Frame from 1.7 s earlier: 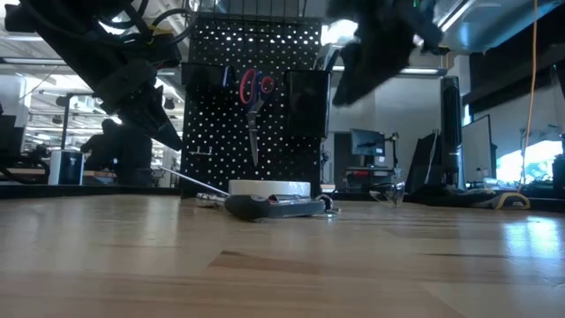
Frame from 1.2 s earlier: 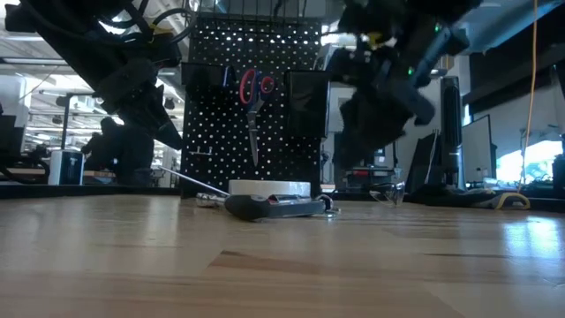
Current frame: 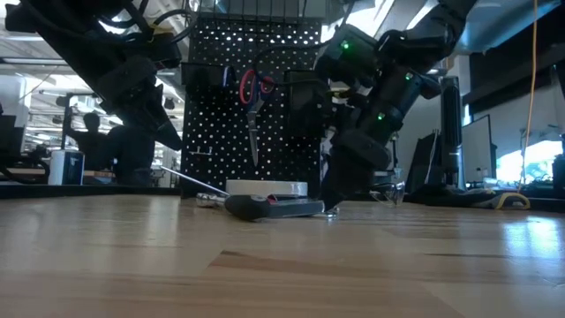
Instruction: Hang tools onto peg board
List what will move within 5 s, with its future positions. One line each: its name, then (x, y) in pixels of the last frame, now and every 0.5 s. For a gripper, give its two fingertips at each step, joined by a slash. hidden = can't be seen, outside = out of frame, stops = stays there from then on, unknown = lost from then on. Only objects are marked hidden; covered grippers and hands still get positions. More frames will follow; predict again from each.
short dark socket: (324, 203) (326, 203) (313, 167) hidden hidden hidden hidden hidden hidden hidden hidden
robot's right gripper: (316, 212)/(316, 205) (317, 212)/(315, 205) (313, 179)/(312, 177) (271, 69)/(275, 76) outside (203, 16)/(222, 23) (206, 46)/(225, 51) (206, 44)/(225, 50) (204, 43)/(228, 50) (212, 7)/(231, 15) (323, 47)/(320, 54)

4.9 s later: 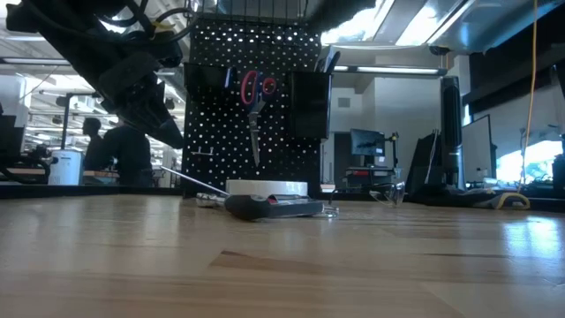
flat gray rectangular block: (292, 208) (292, 208) (292, 208) (292, 208) (292, 209) (292, 205) (289, 171) (284, 95) (288, 60) (287, 53) (267, 44)
robot's left gripper: (181, 145)/(183, 145) (181, 145)/(184, 144) (181, 145)/(184, 144) (181, 144)/(185, 143) (183, 142)/(188, 140) (183, 142)/(188, 140) (193, 130)/(197, 127) (225, 46)/(217, 45) (258, 48)/(249, 57) (252, 43)/(241, 53) (254, 40)/(243, 50)
robot's right gripper: (306, 28)/(306, 36) (352, 129)/(340, 131) (347, 143)/(328, 147) (320, 176)/(304, 171) (297, 206)/(288, 197) (293, 222)/(287, 214) (296, 182)/(292, 178) (289, 95)/(282, 103) (284, 52)/(274, 68) (290, 43)/(278, 61) (268, 34)/(260, 53)

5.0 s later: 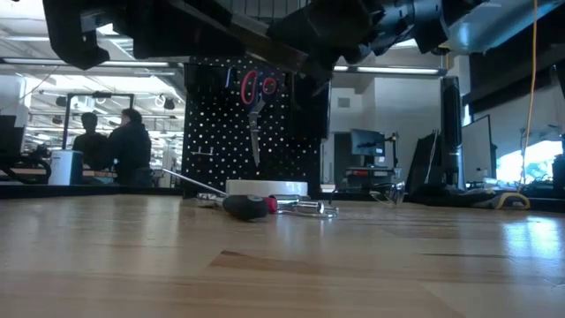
flat gray rectangular block: (267, 44) (262, 40) (256, 35) (236, 47) (216, 59) (200, 69) hidden hidden hidden hidden hidden
robot's left gripper: (254, 40)/(243, 50) (253, 34)/(250, 37) (242, 23)/(240, 26) (209, 0)/(210, 4) (209, 45)/(210, 50) (204, 45)/(211, 57) outside/(225, 5) (212, 68)/(209, 56) (208, 113)/(205, 109) (202, 115)/(197, 112) (201, 116)/(198, 114)
robot's right gripper: (268, 34)/(260, 53) (265, 37)/(257, 58) (327, 6)/(310, 41) (418, 16)/(388, 48) (413, 28)/(386, 53) (412, 28)/(386, 53) (397, 41)/(378, 61) (367, 104)/(360, 106) (330, 143)/(331, 142) (344, 144)/(344, 150) (349, 160)/(349, 163)

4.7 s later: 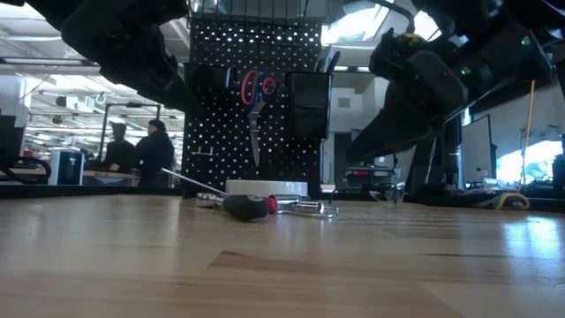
small chrome socket: (308, 208) (308, 208) (312, 206) (320, 205) (331, 206) (337, 207) (340, 186) (309, 109) (270, 27) (239, 28) (215, 40)
robot's left gripper: (203, 114)/(200, 111) (202, 115)/(199, 113) (202, 116)/(200, 113) (201, 116)/(200, 113) (201, 116)/(200, 113) (200, 117)/(199, 114) (199, 119)/(197, 116) (192, 118)/(190, 115) (184, 86)/(178, 75) (179, 99)/(175, 91) (181, 101)/(178, 93)
robot's right gripper: (346, 154)/(347, 160) (350, 175)/(348, 177) (297, 202)/(304, 200) (300, 181)/(308, 182) (327, 196)/(327, 189) (342, 217)/(338, 211) (337, 189)/(336, 187) (323, 126)/(323, 127) (272, 31)/(275, 34) (226, 23)/(231, 26) (215, 45)/(220, 48)

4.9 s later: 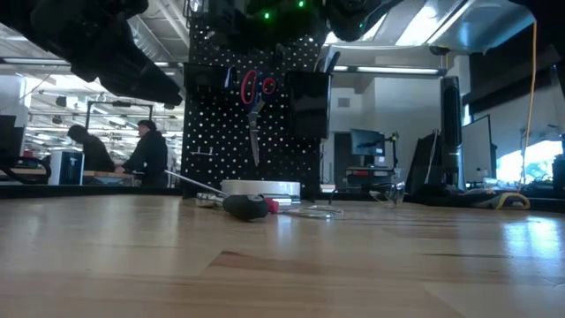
robot's right gripper: (213, 39)/(218, 42) (216, 51)/(227, 57) (211, 6)/(226, 16) outside (313, 49)/(308, 65) (326, 94)/(323, 107) (322, 82)/(319, 98) (316, 97)/(312, 107) (318, 147)/(314, 150) (298, 187)/(297, 183) (277, 201)/(276, 194)

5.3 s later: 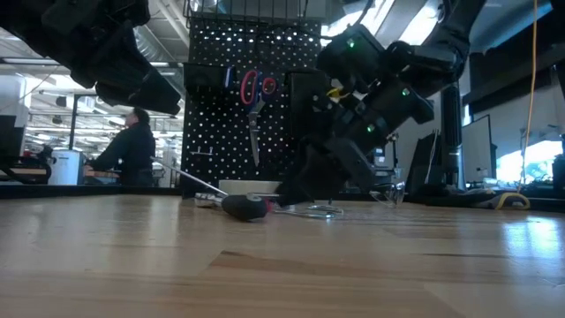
large chrome socket: (269, 201) (267, 201) (266, 197) (266, 168) (256, 101) (234, 42) (215, 29) (222, 54) hidden hidden hidden
robot's left gripper: (178, 110)/(178, 101) (178, 111)/(178, 102) (177, 112)/(177, 103) (177, 112)/(177, 104) (177, 112)/(177, 104) (177, 112)/(177, 103) (177, 112)/(177, 104) (177, 112)/(177, 104) (174, 112)/(174, 104) (175, 113)/(176, 102) (183, 122)/(191, 109)
robot's right gripper: (277, 205)/(275, 197) (277, 210)/(275, 204) (278, 207)/(278, 203) (280, 177)/(280, 175) (270, 107)/(272, 107) (238, 27)/(244, 30) (222, 39)/(228, 41) (225, 57)/(232, 59) (225, 44)/(238, 48) (296, 47)/(302, 48) (357, 135)/(362, 127)

